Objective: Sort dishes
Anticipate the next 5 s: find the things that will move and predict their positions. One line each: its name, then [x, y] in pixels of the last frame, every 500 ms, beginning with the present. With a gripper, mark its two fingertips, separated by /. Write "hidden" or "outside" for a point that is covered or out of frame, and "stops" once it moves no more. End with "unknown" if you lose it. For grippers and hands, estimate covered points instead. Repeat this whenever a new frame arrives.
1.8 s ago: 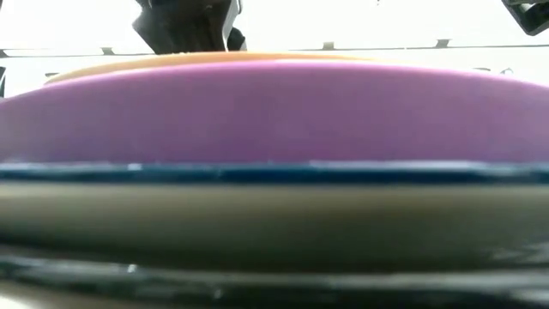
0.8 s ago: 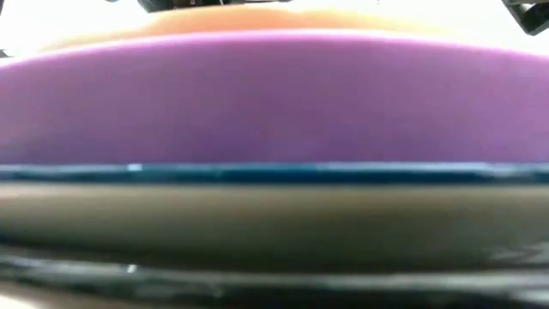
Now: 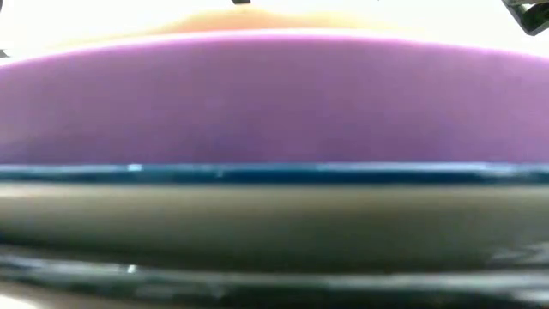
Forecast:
robot's left gripper: [249, 1]/[249, 1] outside outside outside [203, 36]/[203, 36] [193, 67]/[193, 67] [182, 88]/[182, 88] [180, 98]/[180, 98] [177, 106]/[177, 106] [174, 115]/[174, 115] [179, 109]/[180, 111]

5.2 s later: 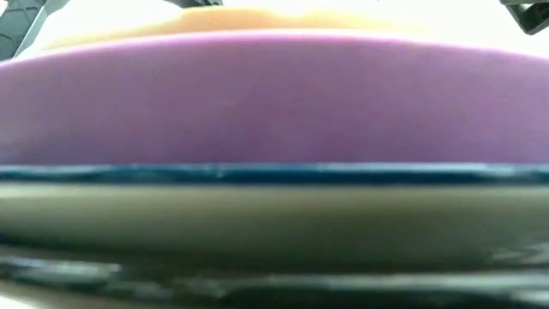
robot's left gripper: [179, 106]/[181, 109] [192, 82]/[195, 86] [204, 63]/[207, 66] [203, 65]/[206, 68] [200, 60]/[203, 63] [233, 54]/[235, 52] [240, 41]/[235, 37] [222, 11]/[217, 6] outside outside outside
robot's right gripper: outside outside [403, 49]/[403, 49] [410, 18]/[410, 18] [429, 31]/[429, 31] [427, 36]/[427, 36] [416, 30]/[416, 30] [438, 31]/[438, 31] [494, 31]/[494, 31] outside outside

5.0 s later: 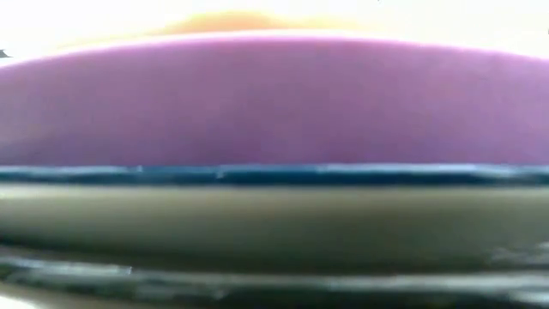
orange divided plate: [287, 96] [287, 96] [287, 96] [289, 97] [295, 99] [302, 101] [307, 103] [305, 97] [302, 84] [302, 69] [302, 55]
purple plate: [285, 122] [285, 122] [285, 122] [286, 122] [293, 125] [299, 128] [306, 131] [308, 130] [314, 129] [325, 129] [336, 129]
robot's left gripper: outside outside outside [9, 66]/outside [16, 115]/outside [29, 116]/outside [40, 118]/outside [48, 113]/[6, 123] [49, 111]/[6, 121] [57, 132]/[16, 145] [64, 152]/[23, 169]
robot's right gripper: outside outside outside [451, 79]/[452, 103] [411, 96]/[417, 117] [416, 114]/[421, 131] [410, 136]/[415, 148] [408, 144]/[408, 144] [405, 151]/[407, 155] [396, 137]/[405, 157] [387, 133]/[392, 148]

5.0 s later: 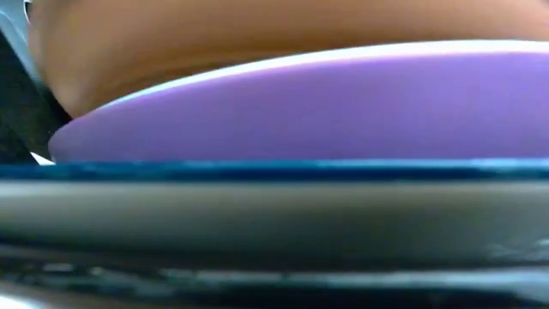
orange divided plate: [302, 55] [309, 40] [317, 26] [330, 22] [345, 18] [361, 31] hidden hidden hidden hidden hidden
purple plate: [336, 129] [324, 130] [315, 131] [320, 134] [330, 134] [337, 153] [320, 148] [297, 136] stops
robot's left gripper: [64, 152]/[23, 169] [36, 82]/outside [70, 64]/[28, 63] [99, 59]/[67, 57] [124, 37]/[100, 28] [142, 19]/[120, 5] outside outside outside outside outside
robot's right gripper: [387, 133]/[392, 148] [397, 139]/[397, 139] [457, 63]/[448, 73] outside outside outside outside outside outside outside outside

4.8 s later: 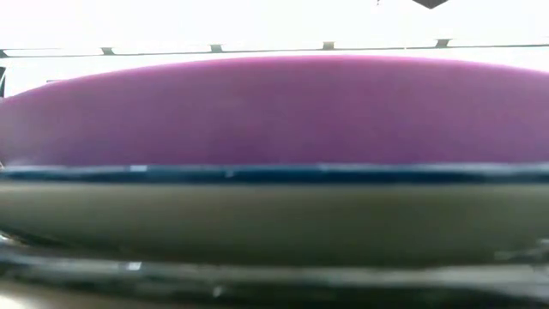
orange divided plate: hidden hidden hidden hidden hidden hidden [280, 2] hidden hidden [307, 2] [309, 13]

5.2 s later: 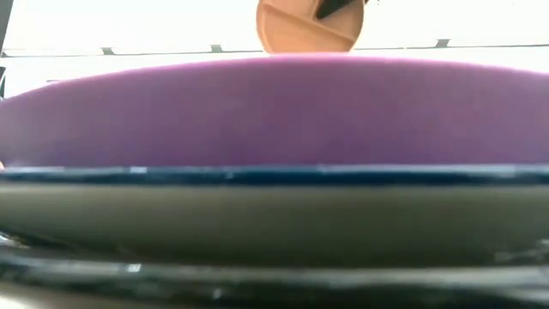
orange divided plate: [310, 21] [300, 45] [291, 69] [286, 84] hidden hidden hidden hidden hidden hidden hidden
robot's left gripper: outside outside outside outside outside [241, 17]/[239, 17] [240, 18]/[239, 17] [240, 19]/[239, 18] [240, 20]/[238, 19] [241, 6]/outside [245, 14]/[234, 7]
robot's right gripper: [317, 18]/[317, 19] [306, 42]/[306, 42] [297, 61]/[298, 62] [285, 96]/[286, 97] [284, 111]/[286, 111] [284, 115]/[286, 115] [282, 129]/[284, 129] [280, 130]/[286, 131] [291, 130]/[297, 131] [333, 108]/[340, 109] [362, 68]/[366, 79]

